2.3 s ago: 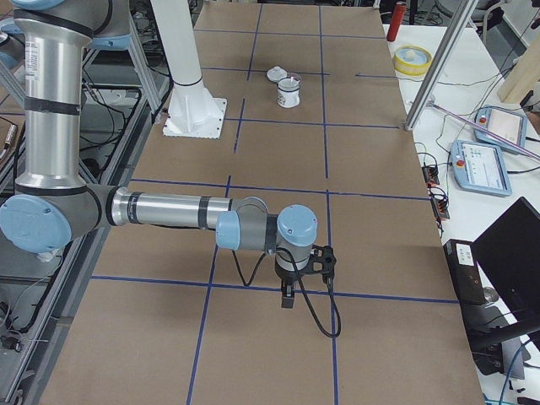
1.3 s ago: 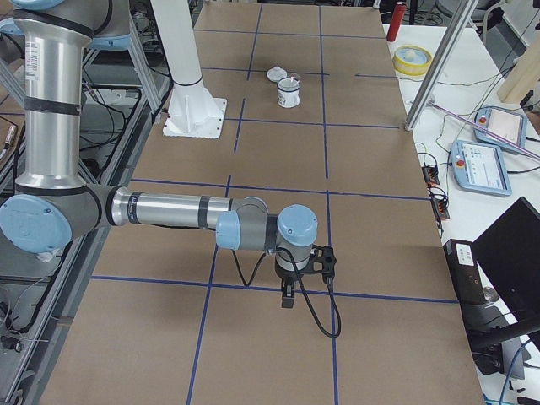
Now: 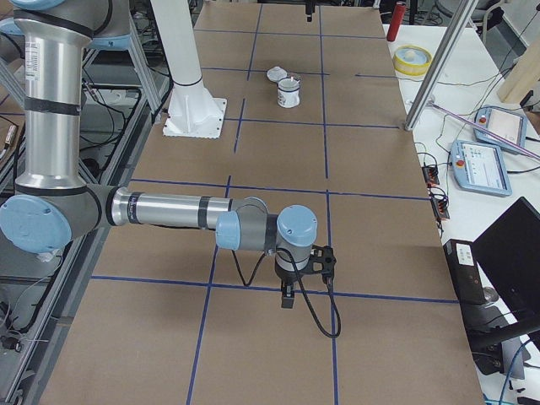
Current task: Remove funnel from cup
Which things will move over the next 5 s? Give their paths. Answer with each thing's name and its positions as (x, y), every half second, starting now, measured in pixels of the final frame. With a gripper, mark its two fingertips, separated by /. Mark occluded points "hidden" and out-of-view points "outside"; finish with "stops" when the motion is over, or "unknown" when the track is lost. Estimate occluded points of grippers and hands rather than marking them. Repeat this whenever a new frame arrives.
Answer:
clear glass funnel: (290, 82) (290, 82) (290, 82) (290, 82) (290, 82) (290, 82) (290, 81) (291, 79) (292, 72) (299, 56) (315, 49)
robot's left gripper: (310, 16)/(307, 24) (302, 38)/(298, 46) (291, 59)/(289, 68) (293, 68)/(292, 78) (290, 73)/(289, 80) (288, 77)/(287, 82) (288, 79)/(288, 80) (288, 78)/(288, 79) (290, 70)/(290, 71) (297, 49)/(297, 50) (316, 41)/(316, 41)

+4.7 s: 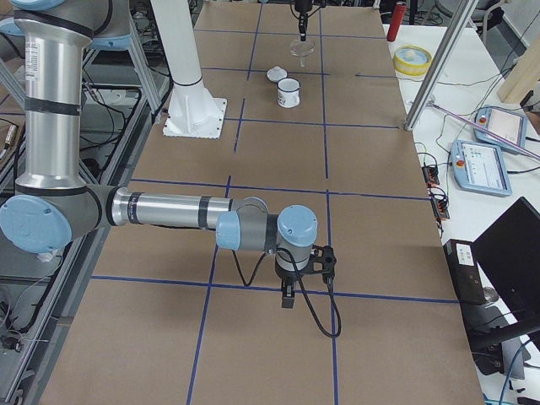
clear glass funnel: (302, 49) (322, 49) (342, 48) (350, 55) (342, 71) (340, 77) stops
robot's left gripper: (301, 44)/(301, 45) (326, 41)/(326, 41) (347, 40)/(347, 41) (347, 54)/(346, 54) (337, 68)/(337, 69) (334, 72)/(334, 72) (334, 72)/(334, 73) (334, 67)/(333, 75) (327, 61)/(324, 69) (311, 50)/(306, 57) (299, 51)/(294, 57)

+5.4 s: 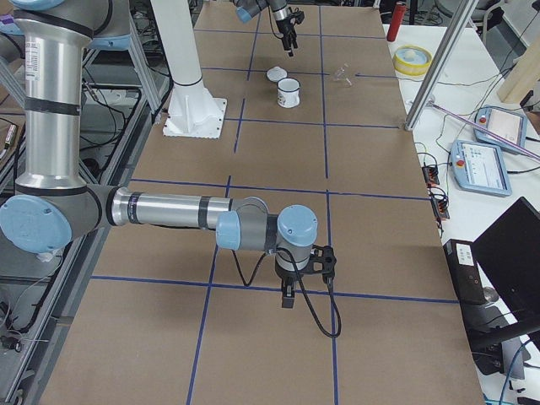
white lid with knob: (277, 74) (277, 74) (277, 74) (277, 74) (277, 74) (277, 74) (277, 74) (277, 74) (276, 71) (277, 63) (282, 58)
robot's left gripper: (294, 52)/(290, 60) (293, 57)/(290, 66) (289, 61)/(286, 70) (281, 66)/(279, 75) (279, 68)/(278, 76) (278, 69)/(277, 76) (277, 70)/(275, 76) (276, 71)/(275, 76) (276, 70)/(275, 74) (277, 58)/(276, 62) (284, 48)/(283, 52)

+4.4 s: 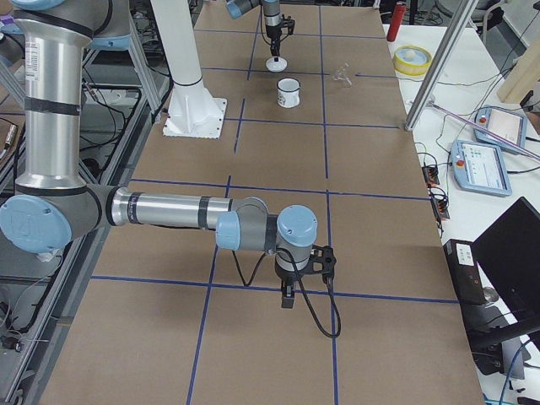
white lid with knob: (276, 64) (281, 59) (286, 59) (290, 72) (290, 76) (289, 79) stops
robot's left gripper: (276, 61)/(275, 65) (284, 48)/(283, 52) (286, 55)/(285, 59) (291, 70)/(290, 74) (291, 76)/(290, 80) (290, 77)/(289, 81) (290, 77)/(288, 81) (290, 78)/(289, 82) (291, 72)/(288, 82) (295, 62)/(292, 71) (319, 35)/(314, 44)

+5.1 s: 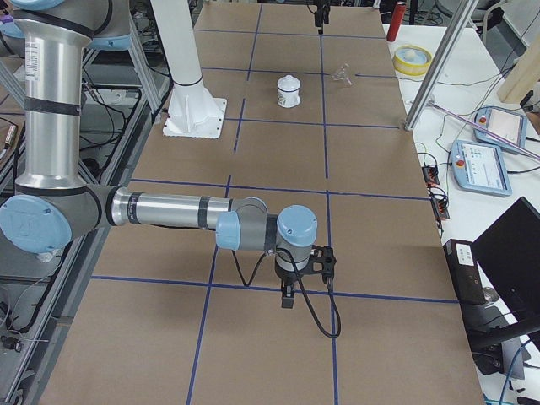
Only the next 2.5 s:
robot's left gripper: (324, 28)/(319, 37) outside/(329, 7) outside outside outside outside

